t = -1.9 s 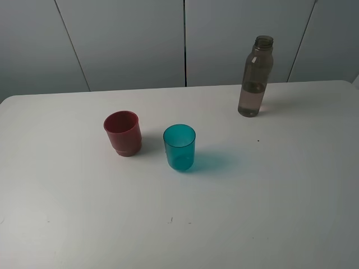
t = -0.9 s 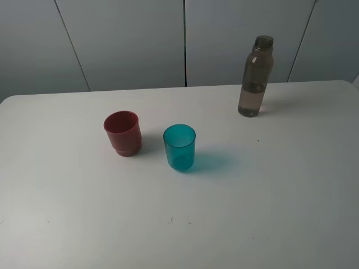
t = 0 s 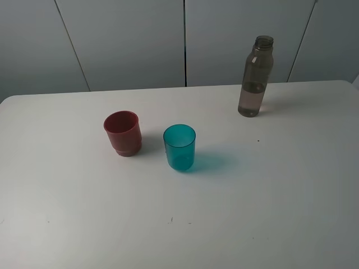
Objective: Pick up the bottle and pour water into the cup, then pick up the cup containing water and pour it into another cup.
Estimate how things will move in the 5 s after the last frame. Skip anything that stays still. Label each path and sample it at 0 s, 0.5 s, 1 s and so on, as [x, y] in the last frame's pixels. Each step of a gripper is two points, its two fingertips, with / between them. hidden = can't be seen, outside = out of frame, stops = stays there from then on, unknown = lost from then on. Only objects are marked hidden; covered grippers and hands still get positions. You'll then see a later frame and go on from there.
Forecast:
black robot gripper: outside outside outside outside outside [253, 99]/[285, 95] [243, 103]/[276, 100] [235, 106]/[268, 103] [234, 103]/[266, 100] [231, 100]/[264, 98] [231, 97]/[263, 95]

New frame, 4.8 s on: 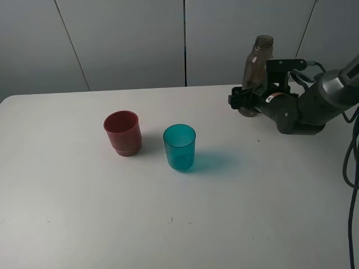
smoky transparent bottle: [256, 77] [256, 77] [256, 77] [256, 77] [255, 77] [255, 76] [253, 76] [243, 74] [224, 73] [213, 78] [212, 83]
black robot gripper: [229, 99]/[262, 97] [233, 94]/[266, 92] [229, 93]/[263, 92] [228, 90]/[262, 89] [231, 85]/[262, 85] [238, 82]/[262, 84] [236, 82]/[260, 83] [227, 83]/[252, 80] [210, 85]/[234, 76] [200, 92]/[224, 77] [203, 98]/[222, 76]

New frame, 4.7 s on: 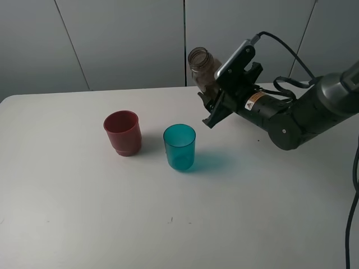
smoky transparent bottle: [212, 80] [211, 85] [211, 88] [211, 90] [212, 90] [212, 90] [213, 90] [213, 88] [214, 87] [214, 85] [214, 81]
black robot gripper: [199, 94]/[223, 78] [206, 101]/[222, 75] [211, 101]/[221, 74] [216, 101]/[220, 73] [218, 100]/[219, 72] [221, 99]/[218, 72] [223, 99]/[218, 71] [224, 97]/[215, 69] [225, 95]/[213, 67] [226, 93]/[211, 65] [227, 88]/[210, 61]

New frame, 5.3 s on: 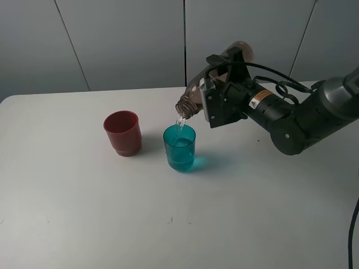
smoky transparent bottle: [215, 80] [215, 79] [214, 78] [211, 79] [212, 77] [213, 73] [215, 68] [233, 65] [258, 53] [279, 58] [275, 67]
black robot gripper: [227, 86]/[210, 59] [228, 84]/[208, 59] [227, 83]/[205, 59] [226, 82]/[201, 61] [220, 81]/[205, 61] [210, 80]/[214, 62] [200, 79]/[223, 63] [214, 76]/[243, 68] [240, 63]/[269, 60] [261, 66]/[289, 67] [257, 74]/[284, 75]

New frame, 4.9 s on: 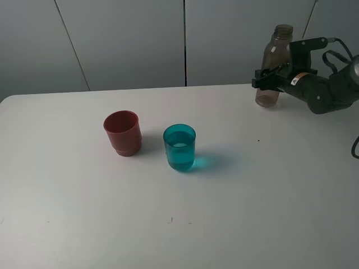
black robot gripper: [257, 73]/[284, 75] [256, 78]/[283, 79] [256, 78]/[284, 79] [251, 87]/[286, 84] [266, 90]/[300, 89] [245, 129]/[273, 109] [227, 164]/[248, 134] [213, 176]/[229, 143] [199, 166]/[213, 133] [188, 163]/[201, 128] [184, 163]/[198, 128]

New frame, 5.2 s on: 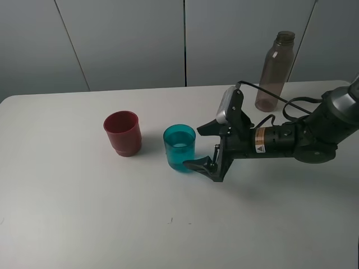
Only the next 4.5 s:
teal translucent cup: [179, 147] [179, 147] [179, 147] [179, 147] [179, 147] [179, 147] [179, 147] [180, 147] [180, 146] [182, 128]
black robot gripper: [183, 163]/[197, 129] [172, 162]/[187, 127] [167, 159]/[183, 125] [164, 156]/[181, 124] [163, 156]/[180, 125] [162, 156]/[179, 126] [160, 157]/[177, 126] [159, 156]/[175, 130] [160, 154]/[174, 132] [162, 136]/[176, 115]

